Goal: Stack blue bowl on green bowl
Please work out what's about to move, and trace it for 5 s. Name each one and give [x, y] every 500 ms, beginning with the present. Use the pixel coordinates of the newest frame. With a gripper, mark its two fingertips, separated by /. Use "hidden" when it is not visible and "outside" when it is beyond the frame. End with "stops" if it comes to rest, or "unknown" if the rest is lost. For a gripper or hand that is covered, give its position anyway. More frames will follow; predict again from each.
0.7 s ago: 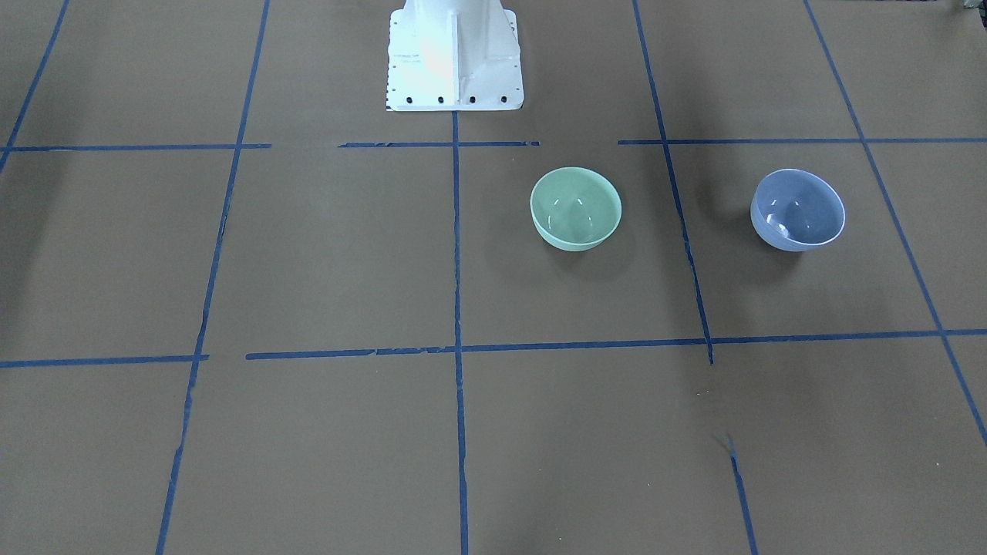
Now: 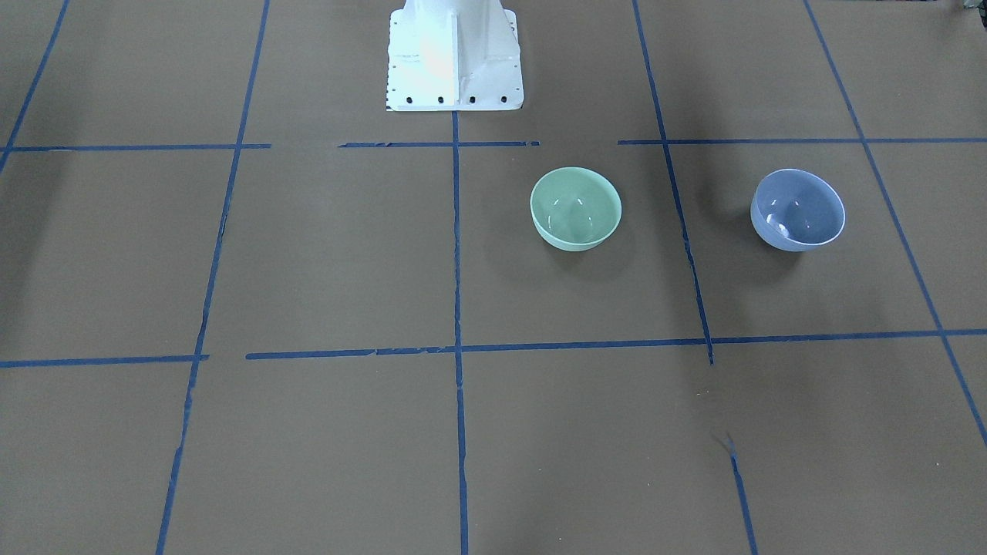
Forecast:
blue bowl: [797, 210] [797, 210] [797, 210] [797, 210] [791, 204] [779, 193] [767, 182] [706, 184] [625, 190] [578, 197] [577, 202]
robot's left gripper: outside outside/[944, 173] [900, 215]/[848, 213] [874, 207]/[827, 207] [858, 205]/[819, 206] [829, 206]/[826, 206] [812, 187]/[810, 187] [742, 169]/[740, 169] [636, 172]/[634, 173] [616, 189]/[614, 189] [620, 192]/[618, 193]

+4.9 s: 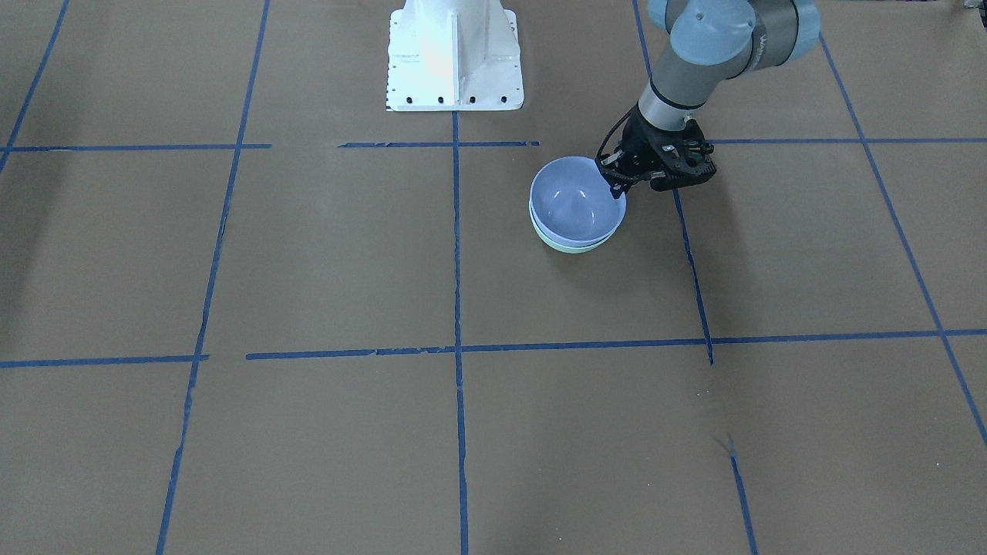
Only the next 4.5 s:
robot's left gripper: [618, 193]/[616, 193] [622, 193]/[620, 193] [641, 180]/[604, 185] [756, 191]/[702, 185] [967, 191]/[901, 180] outside stops

